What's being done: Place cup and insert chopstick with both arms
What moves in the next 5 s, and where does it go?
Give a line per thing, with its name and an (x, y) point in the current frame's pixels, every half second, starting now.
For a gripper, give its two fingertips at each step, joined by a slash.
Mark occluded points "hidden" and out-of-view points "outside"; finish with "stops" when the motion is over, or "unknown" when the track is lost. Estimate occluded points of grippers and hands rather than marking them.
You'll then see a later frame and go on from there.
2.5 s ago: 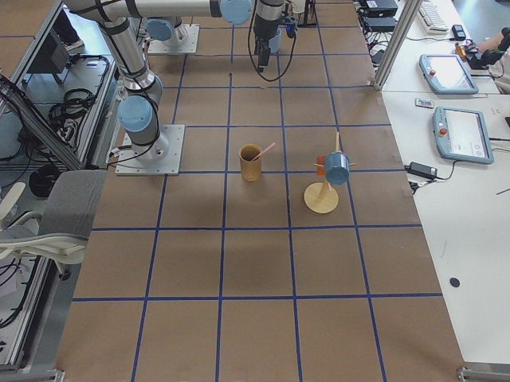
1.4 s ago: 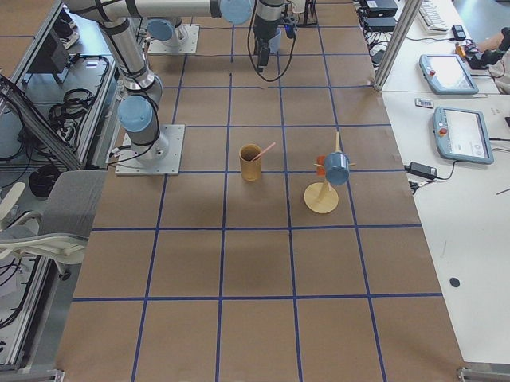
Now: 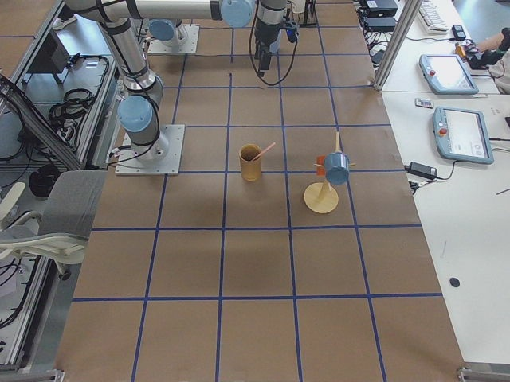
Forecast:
light blue cup: (273, 41) hidden hidden hidden hidden hidden (284, 46) (288, 62) (290, 70) hidden hidden
left gripper: (261, 76)/(263, 72) (260, 96)/(263, 93) (259, 117)/(264, 113) (260, 135)/(264, 131) (265, 144)/(269, 139) (271, 152)/(274, 147) (275, 158)/(277, 153) (274, 156)/(276, 152) (274, 153)/(275, 151) (274, 150)/(276, 148) (272, 141)/(274, 140)
right gripper: outside outside outside (278, 32)/(278, 28) (280, 36)/(281, 32) (283, 40)/(284, 35) (286, 46)/(287, 41) (292, 60)/(293, 56) (296, 68)/(296, 62) (299, 68)/(294, 59) (289, 33)/(285, 23)

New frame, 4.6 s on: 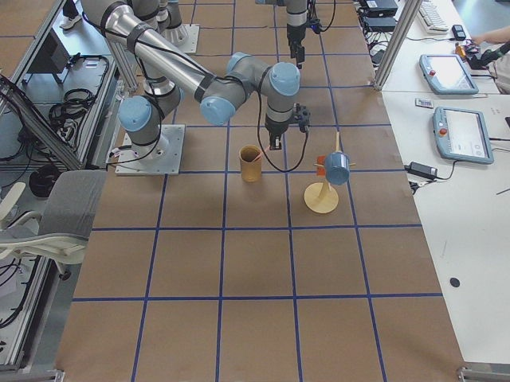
pink chopstick: (261, 154) (259, 143) (267, 113) (275, 83) (284, 47) (288, 45) (290, 48) (290, 55) (289, 60) (287, 67) (285, 73)
left gripper: (274, 149)/(276, 147) (273, 136)/(274, 134) (280, 101)/(282, 99) (288, 66)/(289, 65) (294, 26)/(296, 24) (294, 24)/(296, 22) (295, 26)/(297, 24) (295, 32)/(297, 30) (296, 38)/(297, 35) (289, 44)/(290, 40) (281, 50)/(283, 46)
right gripper: (300, 68)/(294, 58) (288, 27)/(284, 17) outside outside outside outside outside outside outside outside outside

